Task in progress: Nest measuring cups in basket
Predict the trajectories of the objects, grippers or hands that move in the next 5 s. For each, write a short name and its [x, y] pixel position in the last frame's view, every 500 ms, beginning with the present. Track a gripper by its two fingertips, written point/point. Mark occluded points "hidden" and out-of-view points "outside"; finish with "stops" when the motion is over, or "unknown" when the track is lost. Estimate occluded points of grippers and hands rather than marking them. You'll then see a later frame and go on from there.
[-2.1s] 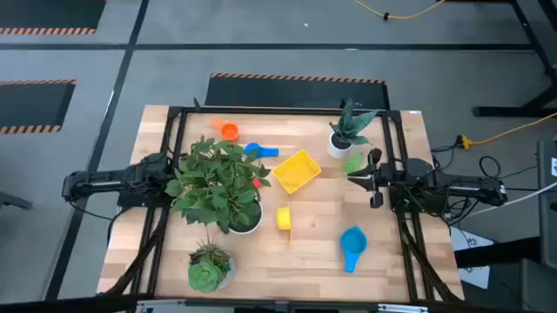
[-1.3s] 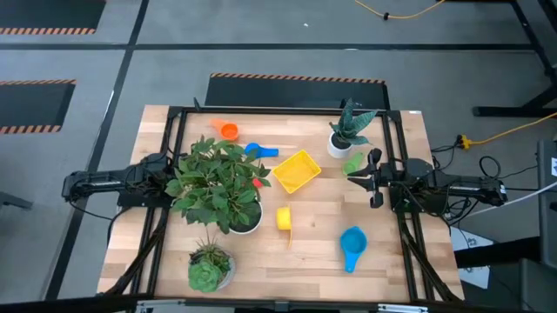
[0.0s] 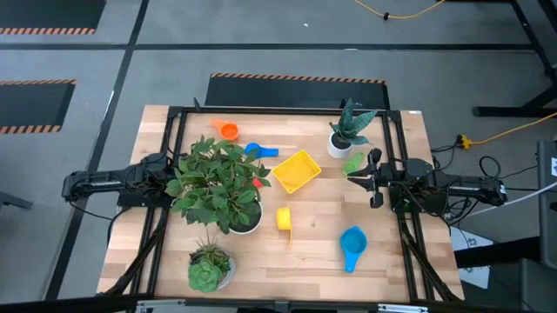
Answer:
robot's right gripper: [348, 178]/[348, 175] [349, 177]/[349, 174] [350, 179]/[349, 172] [356, 182]/[353, 174] [333, 190]/[331, 180] [312, 197]/[310, 188] [297, 203]/[294, 194] [293, 207]/[289, 200] [287, 214]/[283, 207] stops

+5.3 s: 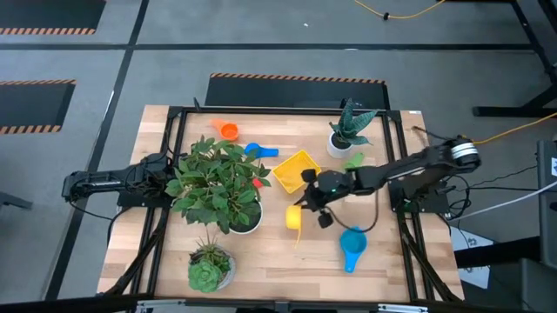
yellow measuring cup: [294, 220] [325, 233] [357, 246] [359, 247] [360, 247] [353, 247] stops
robot's left gripper: [223, 165]/[223, 174] [223, 165]/[223, 174] [223, 165]/[223, 174] [223, 165]/[223, 174] [223, 165]/[223, 174] [223, 165]/[223, 174] [223, 165]/[223, 174] [221, 159]/[221, 168] [218, 156]/[219, 164] [218, 168]/[219, 175] [206, 195]/[211, 199]
robot's right gripper: [298, 208]/[297, 206] [345, 227]/[344, 226] [359, 232]/[358, 230] [362, 233]/[361, 231] [362, 233]/[361, 230] [361, 233]/[360, 227] [360, 233]/[359, 227] [349, 226]/[348, 220] [345, 227]/[343, 221] stops

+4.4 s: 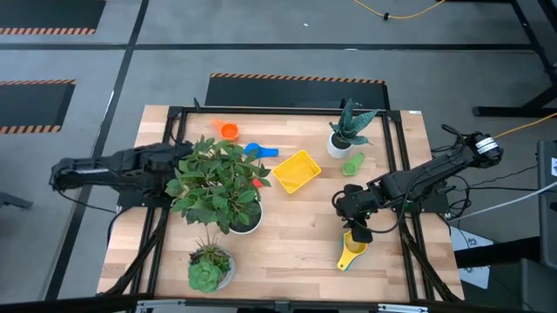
large leafy potted plant: [219, 186] [221, 191] stops
robot's left gripper: [218, 166]/[219, 173] [209, 188]/[213, 193] [203, 205]/[208, 209] [202, 207]/[208, 212] [204, 204]/[210, 209] [206, 206]/[212, 210] [203, 209]/[209, 214] [202, 209]/[208, 214] [197, 209]/[204, 215] [199, 211]/[205, 216] [202, 206]/[209, 212]

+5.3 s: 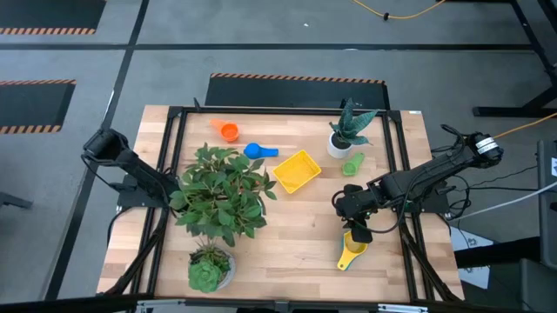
navy blue measuring cup: hidden hidden hidden [226, 149] [252, 144] [266, 148] [268, 149] [269, 149] [269, 150] [275, 151] [300, 159]
robot's left gripper: [203, 208]/[208, 213] [206, 209]/[206, 209] [211, 189]/[211, 189] [227, 166]/[227, 166] [252, 161]/[252, 161] [266, 164]/[266, 164] [267, 165]/[267, 165] [268, 165]/[268, 165] [269, 166]/[269, 167] [268, 164]/[269, 168] [267, 161]/[269, 165]
robot's right gripper: [344, 228]/[343, 221] [344, 228]/[343, 221] [336, 217]/[335, 210] [308, 189]/[307, 182] [295, 146]/[297, 139] [285, 141]/[287, 134] [280, 142]/[282, 136] [274, 139]/[277, 133] [269, 136]/[270, 134] [272, 136]/[273, 134] [300, 139]/[300, 137]

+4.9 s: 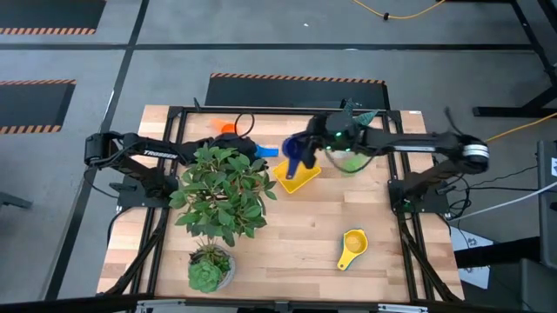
navy blue measuring cup: [294, 153] [322, 185] [340, 210] [351, 231] [355, 241] stops
robot's left gripper: [267, 162]/[269, 166] [267, 160]/[269, 164] [267, 160]/[269, 164] [267, 160]/[269, 164] [267, 160]/[269, 164] [267, 160]/[269, 164] [267, 160]/[269, 164] [267, 160]/[269, 164] [267, 156]/[269, 161] [264, 127]/[267, 132] [243, 122]/[246, 126]
robot's right gripper: [293, 138]/[294, 136] [319, 164]/[319, 163] [344, 210]/[345, 210] [357, 226]/[358, 225] [358, 228]/[360, 227] [357, 229]/[359, 227] [356, 230]/[361, 226] [356, 231]/[363, 225] [350, 227]/[355, 219] [333, 215]/[337, 207] [324, 211]/[326, 201]

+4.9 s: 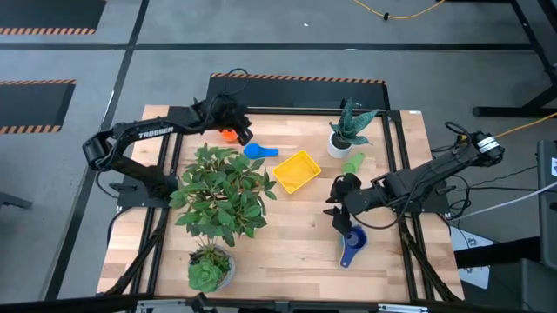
orange measuring cup: [226, 130] [226, 130] [226, 130] [226, 130] [226, 130] [226, 130] [226, 130] hidden hidden [237, 123] [257, 127]
robot's left gripper: [248, 119]/[251, 123] [232, 123]/[235, 127] [229, 129]/[232, 133] [230, 133]/[233, 137] [229, 136]/[231, 141] [229, 137]/[232, 141] [230, 135]/[233, 139] [231, 141]/[232, 145] [234, 141]/[234, 141] [248, 129]/[248, 129] [268, 137]/[268, 137]
robot's right gripper: [324, 212]/[327, 202] [324, 211]/[326, 201] [324, 211]/[326, 201] [324, 211]/[326, 201] [324, 211]/[326, 201] [324, 211]/[326, 201] [324, 211]/[326, 201] [324, 211]/[326, 201] [323, 211]/[325, 201] [319, 197]/[323, 187] [308, 166]/[315, 157]

